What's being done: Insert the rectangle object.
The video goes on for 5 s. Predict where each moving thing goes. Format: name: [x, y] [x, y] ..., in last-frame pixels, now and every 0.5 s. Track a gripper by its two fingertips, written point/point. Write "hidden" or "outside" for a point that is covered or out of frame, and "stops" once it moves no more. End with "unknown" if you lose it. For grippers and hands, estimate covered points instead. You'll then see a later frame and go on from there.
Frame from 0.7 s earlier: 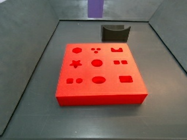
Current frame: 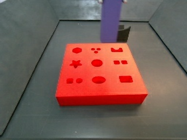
purple rectangular block: [111, 18] [124, 30] [137, 43] [144, 57] [139, 54] [134, 58] [130, 62] [133, 63] [134, 63] [132, 64] [129, 67]
gripper: [121, 0]/[100, 1] [137, 17]/[118, 18] [146, 36]/[127, 38] [156, 48]/[138, 49] [147, 46]/[130, 48] [141, 51]/[125, 52] [138, 56]/[122, 56] [139, 57]/[123, 58] [141, 57]/[126, 58] [138, 58]/[123, 59] [137, 60]/[121, 61]

